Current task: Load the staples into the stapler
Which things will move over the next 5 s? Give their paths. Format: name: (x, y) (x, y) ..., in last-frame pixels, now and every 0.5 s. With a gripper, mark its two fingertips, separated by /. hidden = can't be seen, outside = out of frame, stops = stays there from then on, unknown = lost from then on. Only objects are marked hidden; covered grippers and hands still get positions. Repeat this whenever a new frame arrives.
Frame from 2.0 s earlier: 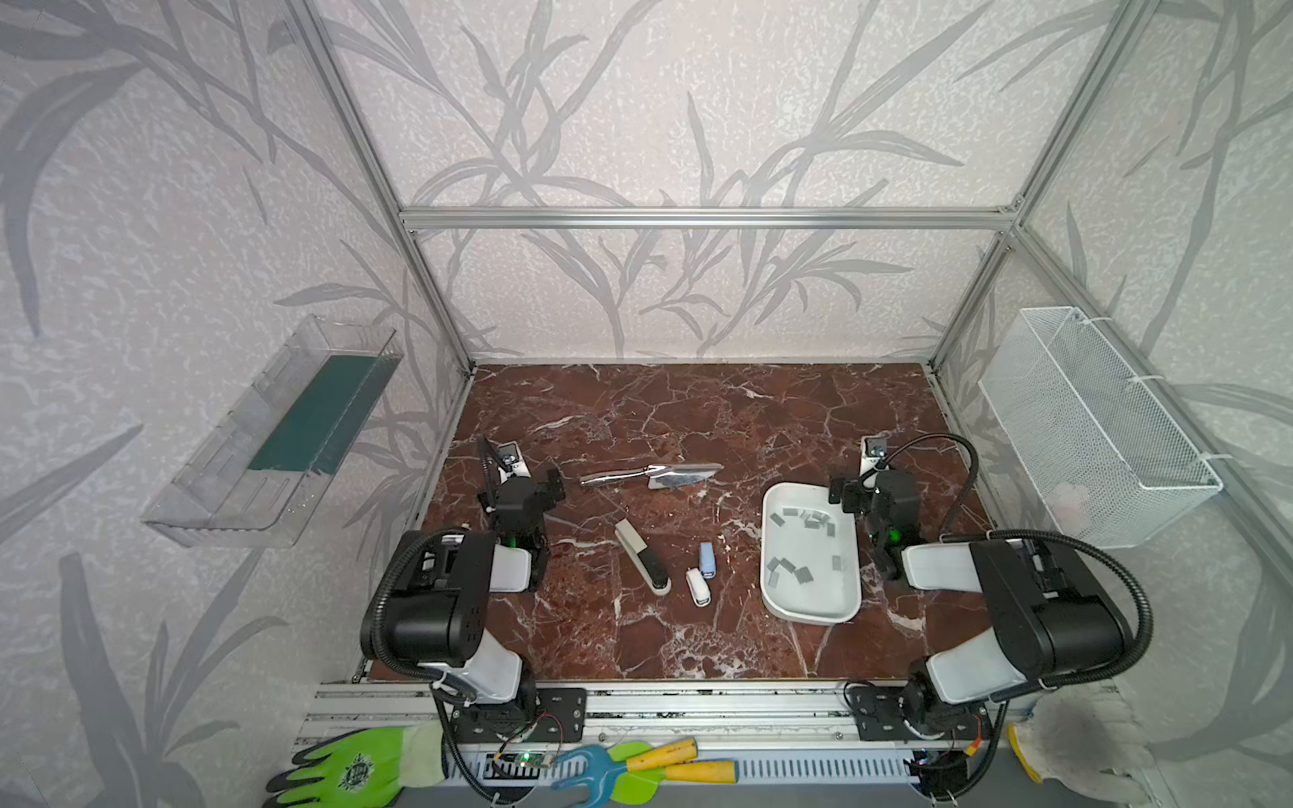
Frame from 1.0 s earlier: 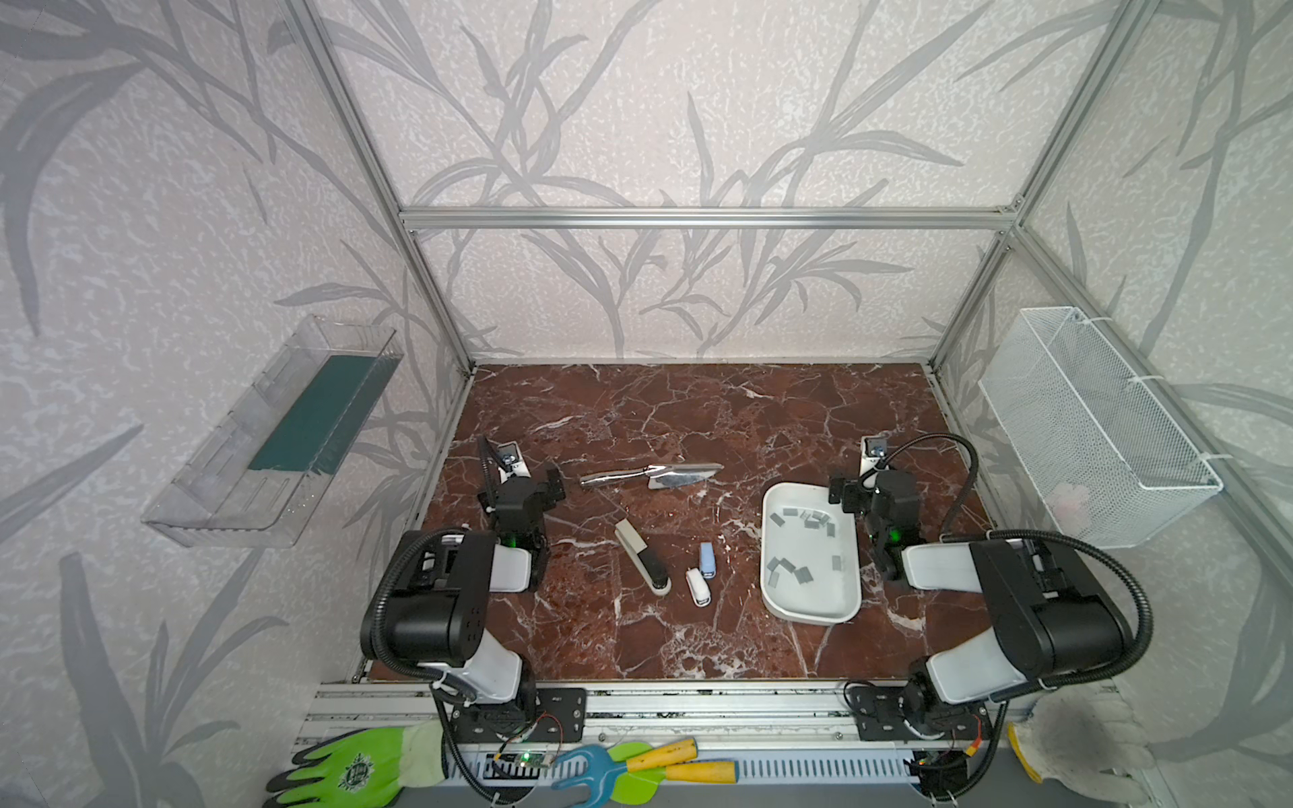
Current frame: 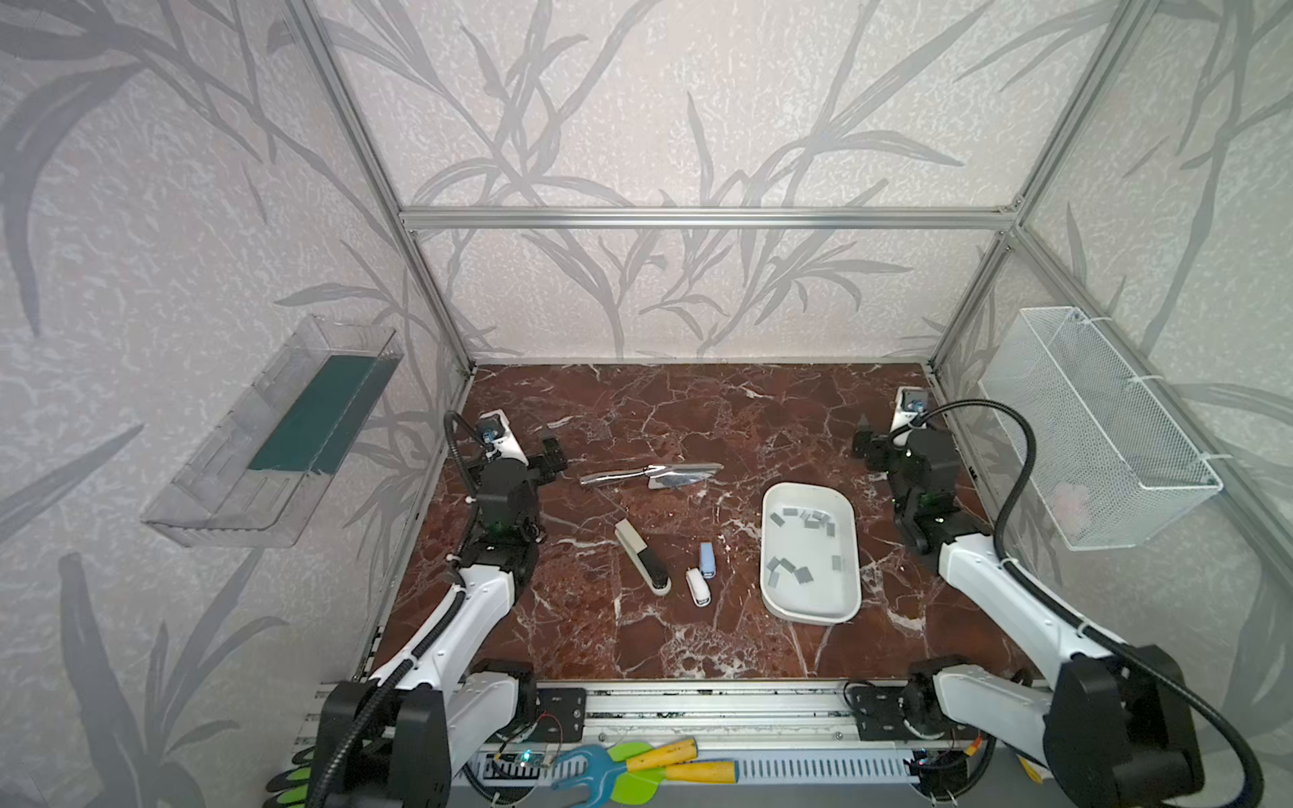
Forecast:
beige and black stapler: (642, 555) (642, 555) (642, 555) (642, 555) (642, 555) (642, 555) (642, 555) (642, 555) (644, 559) (650, 575) (655, 588)
robot's left gripper: (494, 437)/(547, 423) (516, 426)/(565, 421) (570, 480)/(601, 489) (577, 499)/(604, 513) (585, 489)/(612, 504) (591, 479)/(617, 495) (618, 429)/(639, 451) (608, 478)/(629, 495) (588, 469)/(614, 485) (627, 458)/(644, 477) (670, 506)/(677, 528)
robot's right gripper: (864, 417)/(921, 421) (862, 427)/(902, 439) (678, 537)/(701, 507) (650, 616)/(665, 591) (674, 631)/(691, 610) (719, 605)/(745, 585) (725, 598)/(753, 575) (645, 604)/(671, 575) (641, 576)/(654, 563) (667, 587)/(675, 574) (676, 612)/(685, 589)

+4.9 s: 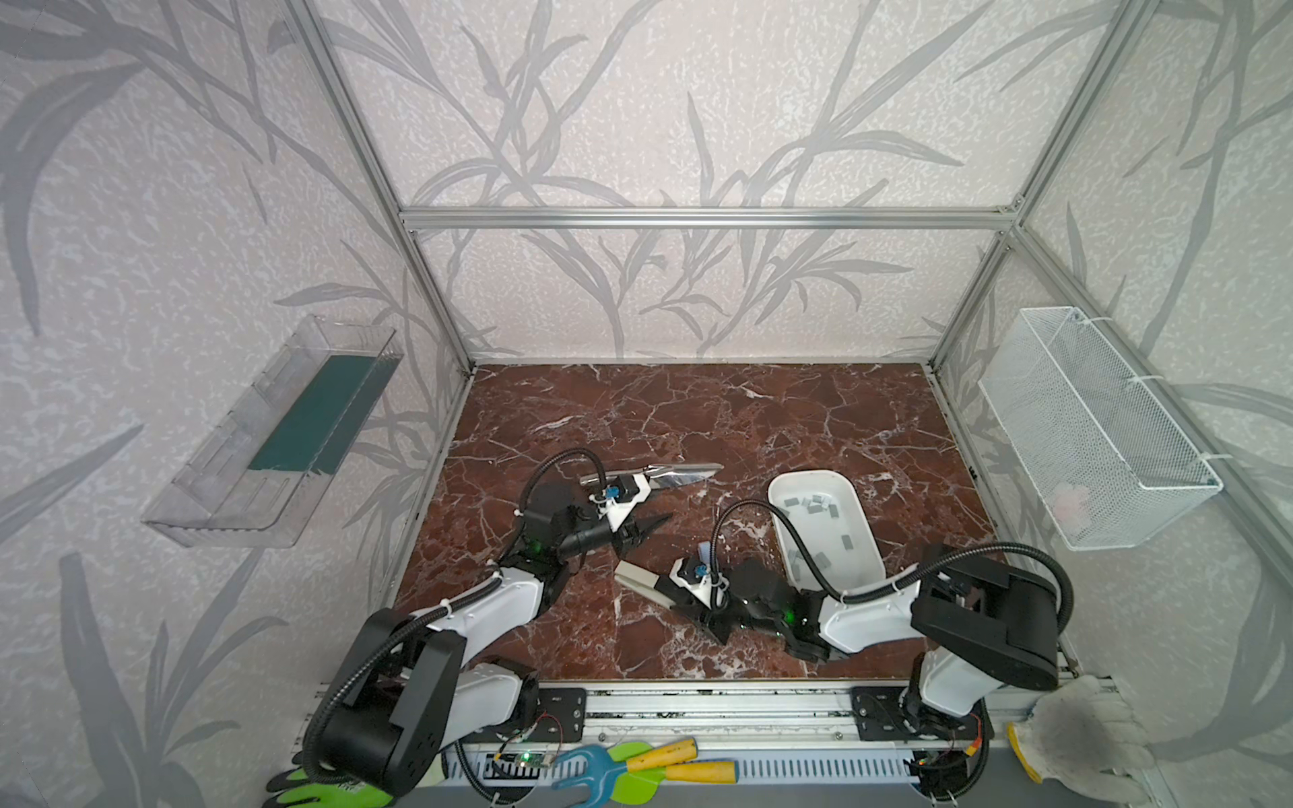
beige and black stapler: (655, 588) (655, 589) (656, 591) (657, 592) (657, 592) (657, 592) (657, 592) (657, 592) (658, 591) (673, 581) (689, 577)
robot's left gripper: (662, 497)/(671, 518) (686, 565)/(687, 589) (688, 573)/(688, 598) (689, 575)/(688, 600) (690, 576)/(688, 600) (697, 569)/(695, 592) (691, 552)/(689, 582) (677, 575)/(674, 600) (683, 576)/(679, 602) (690, 580)/(687, 591) (703, 580)/(700, 594)
robot's right gripper: (671, 610)/(681, 588) (695, 631)/(703, 610) (701, 625)/(707, 615) (701, 595)/(708, 585) (692, 616)/(700, 600) (699, 616)/(709, 594) (717, 598)/(732, 571) (757, 601)/(782, 567) (757, 608)/(783, 575) (750, 616)/(771, 581) (715, 604)/(728, 570)

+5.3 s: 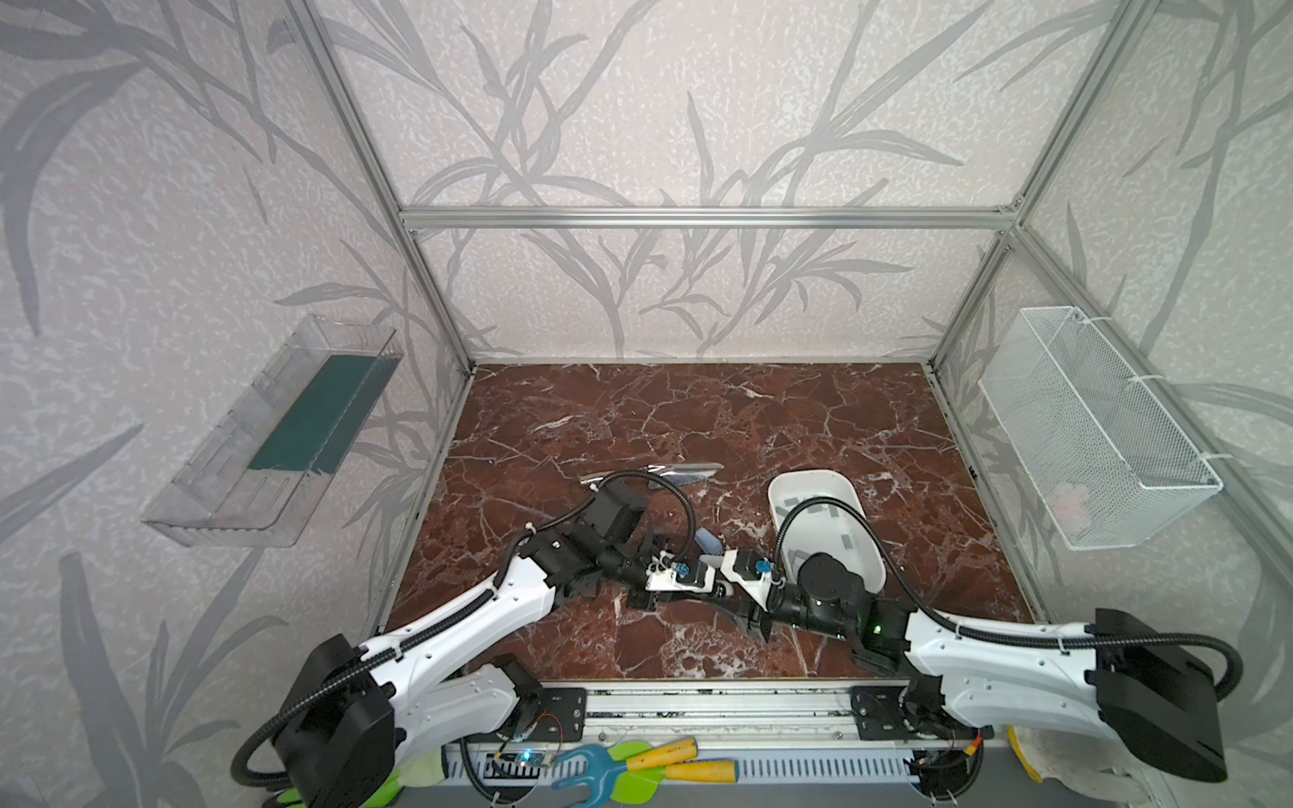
beige and black stapler: (689, 584) (688, 592) (687, 600) (687, 587) (682, 572) (665, 566) (641, 564) stops
robot's left gripper: (705, 584)/(702, 598) (703, 591)/(700, 605) (688, 574)/(686, 589) (678, 547)/(681, 566) (642, 495)/(656, 514) (604, 459)/(624, 472) (609, 447)/(630, 463) (604, 490)/(635, 512) (592, 485)/(635, 501) (574, 463)/(620, 460) (684, 502)/(706, 531)
robot's right gripper: (702, 599)/(710, 575) (703, 603)/(705, 593) (715, 611)/(717, 602) (712, 611)/(716, 603) (711, 608)/(715, 601) (704, 626)/(709, 619) (683, 613)/(688, 608) (663, 621)/(680, 605) (674, 600)/(703, 577) (726, 579)/(763, 554) (747, 592)/(781, 566)

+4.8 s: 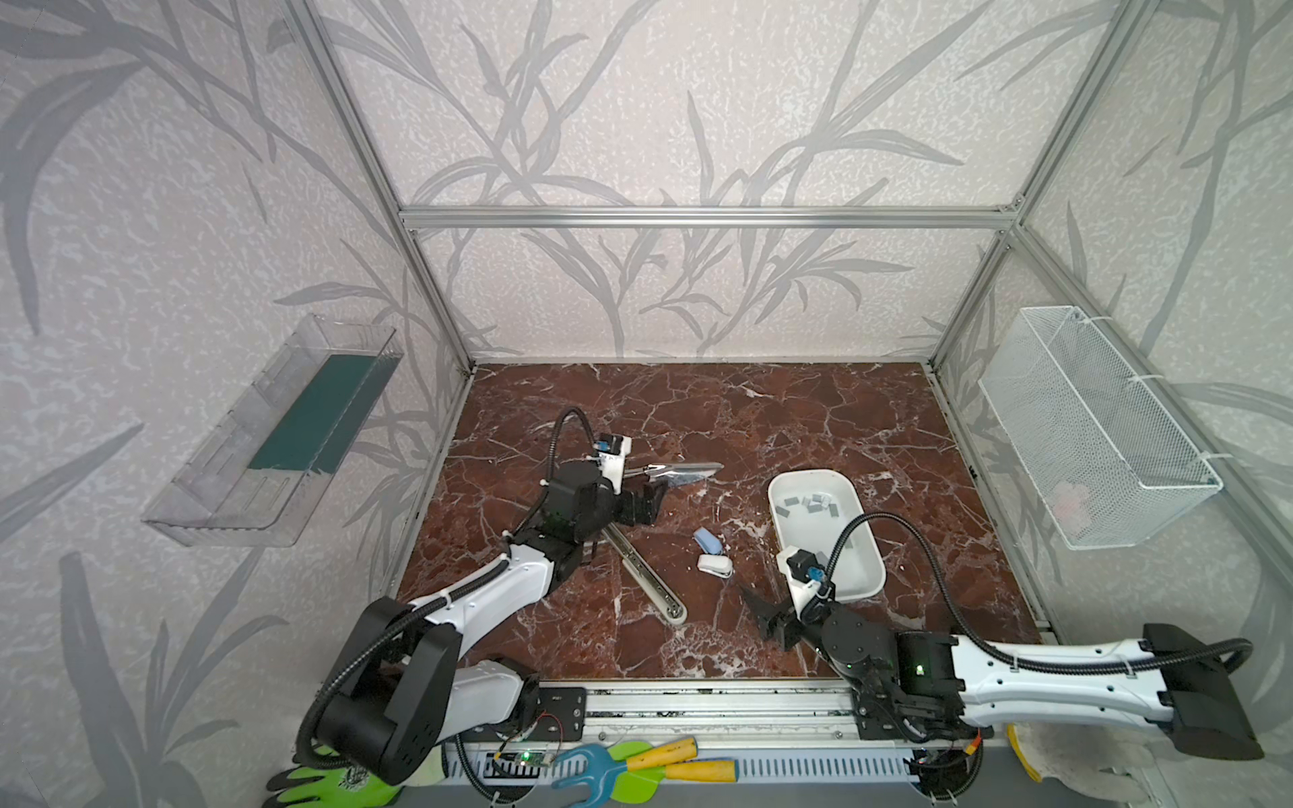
robot's left gripper: (630, 470)/(668, 485) (713, 550)/(719, 587) (726, 561)/(725, 595) (719, 554)/(720, 583) (729, 559)/(728, 574) (728, 562)/(728, 577) (729, 558)/(728, 570) (700, 566)/(702, 579) (701, 554)/(703, 567) stops
robot's right gripper: (742, 587)/(778, 561) (755, 587)/(788, 567) (765, 578)/(799, 563) (773, 568)/(810, 556) (787, 558)/(820, 553) (790, 557)/(821, 553) (781, 557)/(810, 550) (730, 558)/(745, 554) (706, 555)/(716, 553) (717, 548)/(726, 547) (712, 560)/(721, 559)

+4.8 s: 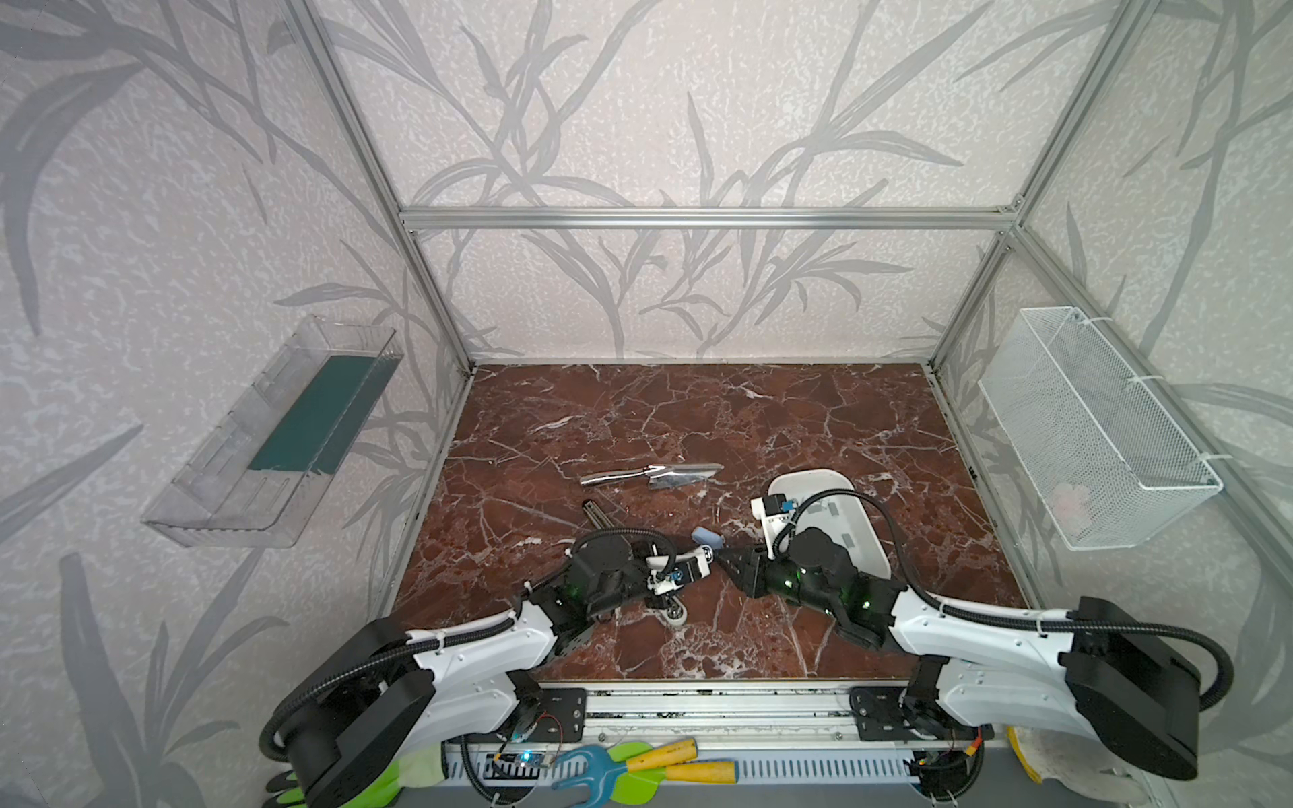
small white stapler: (699, 560) (699, 560) (699, 561) (699, 564) (703, 564) (716, 557) (727, 549) (735, 549) (733, 558) stops
robot's left gripper: (701, 552)/(704, 565) (703, 551)/(706, 564) (704, 552)/(707, 565) (705, 555)/(708, 568) (703, 560)/(706, 574) (695, 554)/(697, 568) (703, 540)/(708, 555) (675, 505)/(694, 535) (705, 534)/(711, 573) (726, 549)/(727, 580) (743, 558)/(743, 569)
robot's right gripper: (714, 555)/(723, 554) (712, 558)/(721, 556) (716, 555)/(725, 553) (705, 558)/(713, 556) (708, 559)/(709, 558) (738, 553)/(739, 552) (752, 551)/(754, 551) (760, 549)/(762, 549) (755, 557)/(756, 557) (746, 557)/(747, 557) (742, 558)/(744, 558)

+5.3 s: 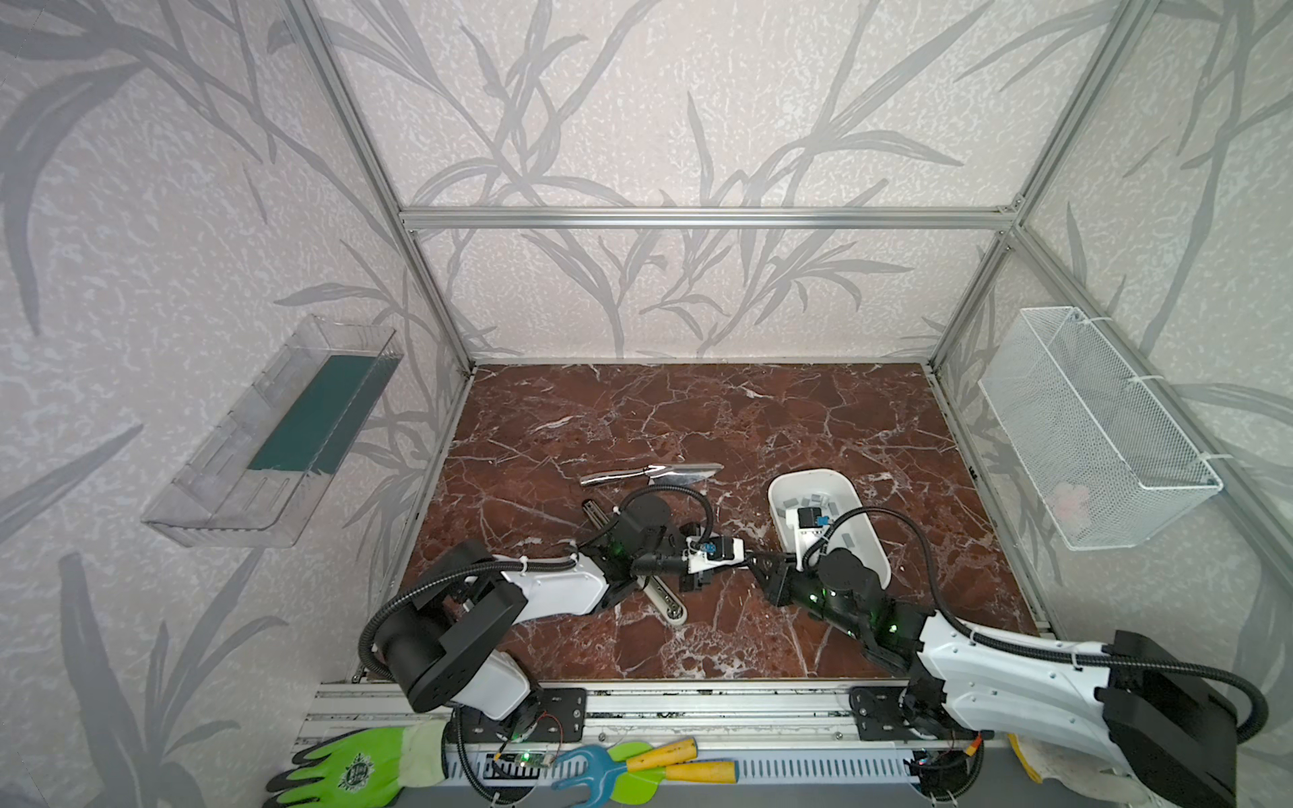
small white stapler: (729, 560) (711, 581) (695, 602) stops
robot's left gripper: (743, 560)/(743, 566) (727, 577)/(726, 583) (718, 608)/(710, 624) (718, 585)/(710, 605) (714, 559)/(710, 581) (708, 523)/(705, 547) (719, 526)/(714, 546) (718, 535)/(714, 547) (718, 532)/(715, 544) (713, 554)/(712, 568) (714, 548)/(714, 561)
robot's right gripper: (743, 557)/(747, 557) (767, 545)/(779, 544) (769, 551)/(784, 551) (768, 553)/(783, 553) (768, 554)/(783, 554) (770, 552)/(786, 552) (769, 553)/(786, 553) (769, 553)/(786, 553) (767, 556)/(777, 556) (735, 556)/(740, 555) (718, 549)/(722, 549)

